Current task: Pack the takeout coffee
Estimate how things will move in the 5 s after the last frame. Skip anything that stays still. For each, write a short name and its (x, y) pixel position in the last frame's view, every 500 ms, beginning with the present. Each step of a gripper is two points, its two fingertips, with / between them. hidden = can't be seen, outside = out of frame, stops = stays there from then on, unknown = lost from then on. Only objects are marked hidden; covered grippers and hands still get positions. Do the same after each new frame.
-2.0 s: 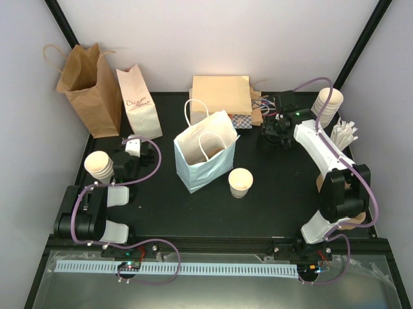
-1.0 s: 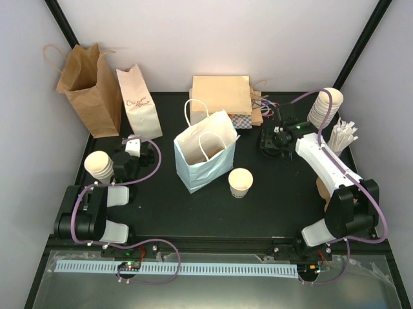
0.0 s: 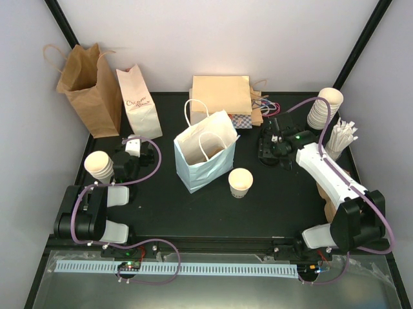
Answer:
black cup lid: (269, 156) (265, 166) (263, 179) (254, 185) (246, 182) (243, 181) (239, 179) (237, 179) (236, 178) (236, 178) (240, 184)
robot's left gripper: (127, 142)/(151, 143) (127, 142)/(151, 143) (127, 142)/(151, 143) (127, 142)/(151, 143) (127, 142)/(151, 143) (126, 127)/(151, 129) (126, 142)/(149, 139) (138, 158)/(157, 153) (150, 169)/(165, 165) (162, 176)/(176, 174) (174, 184)/(188, 184)
robot's right gripper: (261, 150)/(278, 152) (256, 160)/(274, 161) (253, 173)/(271, 173) (245, 179)/(263, 176) (236, 178)/(253, 173) (235, 178)/(251, 171) (231, 177)/(247, 170) (228, 176)/(244, 169) (227, 177)/(242, 169) (226, 177)/(241, 169) (233, 185)/(248, 176)

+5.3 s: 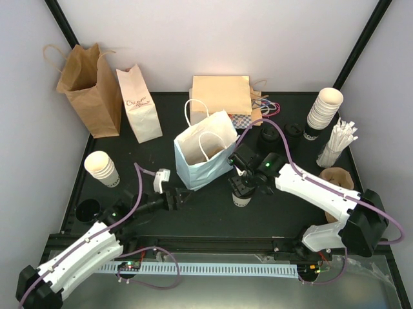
white paper coffee cup: (242, 192) (240, 194) (237, 197) (235, 199) (232, 200) stops
black cup lid: (243, 189) (240, 191) (238, 193) (236, 196) (233, 197) (230, 198) stops
light blue paper bag: (205, 151) (205, 151) (205, 151) (205, 151) (206, 151) (207, 151) (207, 151) (206, 151) (208, 148) (213, 139) (218, 133)
robot's left gripper: (181, 191)/(194, 192) (188, 197)/(201, 198) (180, 192)/(194, 189) (183, 197)/(196, 194) (200, 198)/(212, 198) (206, 199)/(215, 199) (194, 196)/(206, 196) (186, 204)/(201, 202) (187, 197)/(201, 195) (192, 180)/(204, 176) (192, 176)/(206, 174)
robot's right gripper: (233, 187)/(248, 178) (228, 194)/(242, 185) (227, 194)/(242, 185) (226, 195)/(241, 186) (225, 196)/(240, 187) (221, 198)/(235, 188) stops

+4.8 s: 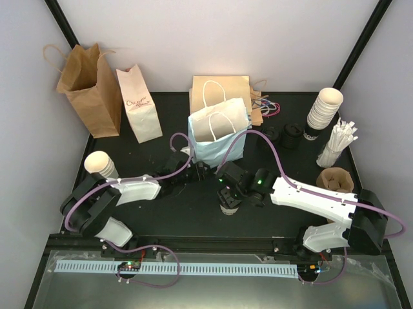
robot's left gripper: (195, 170)/(209, 167) (189, 187)/(202, 185) (189, 192)/(201, 190) (189, 194)/(202, 192) (196, 193)/(209, 195) (204, 186)/(223, 197) (213, 183)/(228, 190) (211, 182)/(226, 187) (200, 177)/(219, 184) (194, 183)/(211, 187) (204, 188)/(215, 189)
robot's right gripper: (220, 198)/(235, 188) (220, 197)/(234, 188) (219, 198)/(235, 188) (215, 196)/(234, 183) (216, 193)/(235, 181) (229, 191)/(246, 184) (231, 194)/(243, 191) (231, 195)/(245, 189) (231, 175)/(254, 167) (222, 192)/(243, 179) (220, 206)/(239, 190)

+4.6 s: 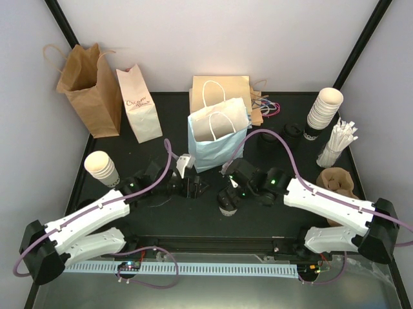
white paper coffee cup: (228, 202) (228, 202) (228, 202) (228, 202) (228, 202) (222, 207) stops
black cup lid: (228, 200) (228, 200) (228, 200) (228, 200) (228, 200) (222, 205) stops
robot's left gripper: (195, 182)/(210, 185) (205, 189)/(215, 190) (206, 193)/(215, 193) (209, 193)/(217, 193) (209, 196)/(217, 196) (204, 190)/(213, 191) (205, 198)/(213, 198) (206, 200)/(213, 200) (198, 204)/(206, 204) (198, 203)/(206, 203) (201, 199)/(205, 199)
robot's right gripper: (220, 199)/(240, 184) (221, 206)/(240, 191) (221, 204)/(238, 190) (222, 204)/(237, 190) (222, 204)/(237, 191) (216, 210)/(230, 196) stops

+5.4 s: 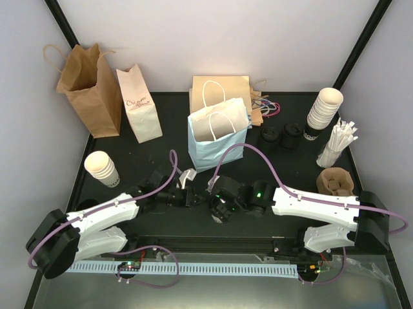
white paper coffee cup: (219, 209) (219, 209) (220, 208) (222, 208) (223, 208) (224, 208) (224, 208) (218, 206) (213, 202) stops
black cup lid: (219, 206) (219, 206) (220, 206) (222, 205) (223, 205) (224, 205) (224, 205) (218, 203) (213, 200) stops
robot's left gripper: (204, 200)/(208, 200) (205, 198)/(209, 198) (208, 200)/(211, 199) (212, 198)/(215, 198) (213, 198)/(216, 198) (214, 198)/(217, 198) (215, 198)/(218, 198) (203, 195)/(209, 195) (176, 181)/(190, 182) (174, 181)/(188, 182) (176, 184)/(191, 186)
robot's right gripper: (214, 212)/(227, 198) (214, 212)/(227, 198) (214, 212)/(227, 198) (216, 212)/(229, 198) (217, 212)/(231, 198) (218, 212)/(231, 198) (218, 212)/(232, 198) (212, 211)/(226, 197) (206, 201)/(220, 189) (204, 201)/(221, 185) (202, 199)/(220, 181)

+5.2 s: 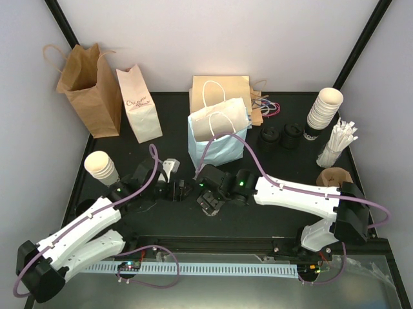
robot's left gripper: (178, 186)/(193, 188) (183, 189)/(203, 197) (197, 189)/(217, 203) (202, 188)/(222, 203) (201, 191)/(219, 204) stops
robot's right gripper: (202, 201)/(220, 182) (208, 186)/(227, 173) (226, 194)/(240, 190) (225, 198)/(235, 196) (223, 199)/(232, 197) (221, 201)/(230, 199) (221, 201)/(229, 200) (220, 201)/(226, 200) (223, 197)/(229, 197) (225, 190)/(232, 190) (221, 192)/(226, 192)

